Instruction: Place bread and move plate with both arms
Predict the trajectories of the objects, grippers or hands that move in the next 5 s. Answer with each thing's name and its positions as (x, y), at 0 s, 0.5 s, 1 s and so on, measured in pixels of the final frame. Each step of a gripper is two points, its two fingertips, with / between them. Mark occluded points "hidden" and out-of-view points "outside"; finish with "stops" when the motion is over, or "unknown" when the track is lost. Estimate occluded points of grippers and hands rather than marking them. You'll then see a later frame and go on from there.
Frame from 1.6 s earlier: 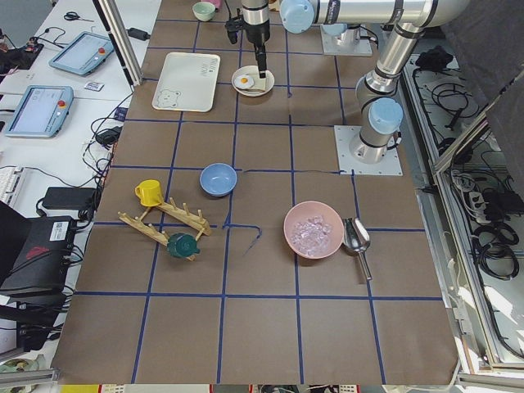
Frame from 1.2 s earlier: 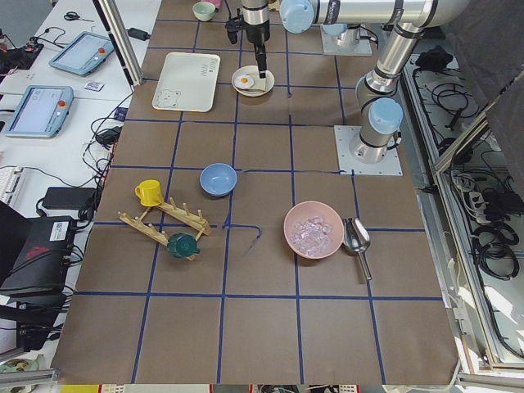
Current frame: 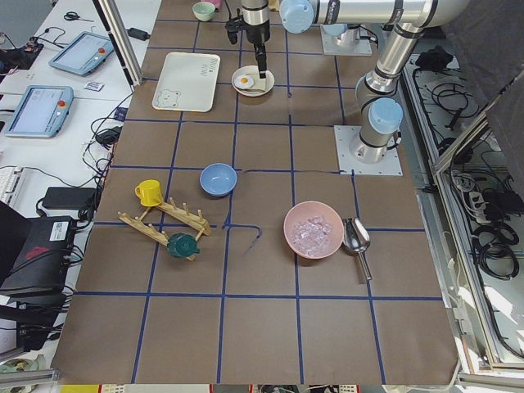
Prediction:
plain bread slice: hidden hidden hidden hidden hidden hidden (247, 61) (248, 64) (249, 66) (250, 69) (250, 72)
robot's right gripper: outside outside outside outside (249, 1)/(249, 1) (249, 33)/(249, 33) (251, 55)/(251, 55) (253, 57)/(253, 57) (254, 61)/(254, 60) (254, 63)/(254, 63) (249, 68)/(249, 65)

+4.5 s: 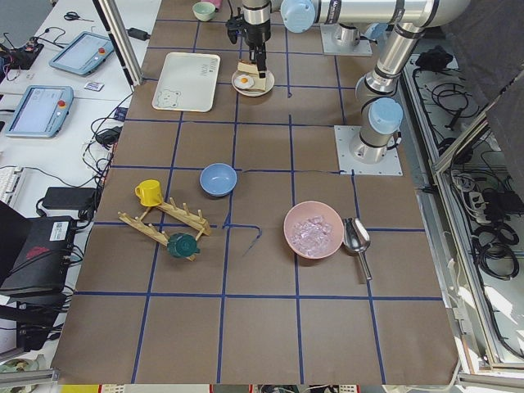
robot's left gripper: (263, 79)/(261, 63) (263, 79)/(261, 63) (263, 80)/(262, 64) (264, 83)/(263, 67) (258, 89)/(256, 73) (242, 93)/(242, 77) (241, 95)/(243, 82) (246, 101)/(247, 91) (249, 102)/(251, 93) (250, 99)/(251, 95) (247, 93)/(247, 92)
robot's right gripper: (254, 63)/(255, 62) (250, 68)/(250, 65) (244, 67)/(245, 55) (235, 34)/(234, 21) (240, 6)/outside outside outside stops

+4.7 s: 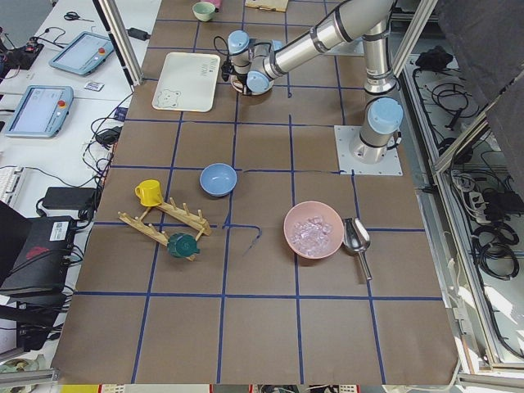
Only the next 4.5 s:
round cream plate: (252, 80) (240, 76) (228, 71) (214, 71) (200, 72) (192, 74) (194, 75) stops
robot's left gripper: (250, 95)/(250, 94) (243, 90)/(243, 90) (232, 88)/(232, 88) (210, 84)/(210, 83) (193, 88)/(193, 87) (192, 90)/(192, 89) (191, 93)/(192, 84) (193, 91)/(195, 72) (205, 79)/(207, 61) (231, 74)/(233, 56)

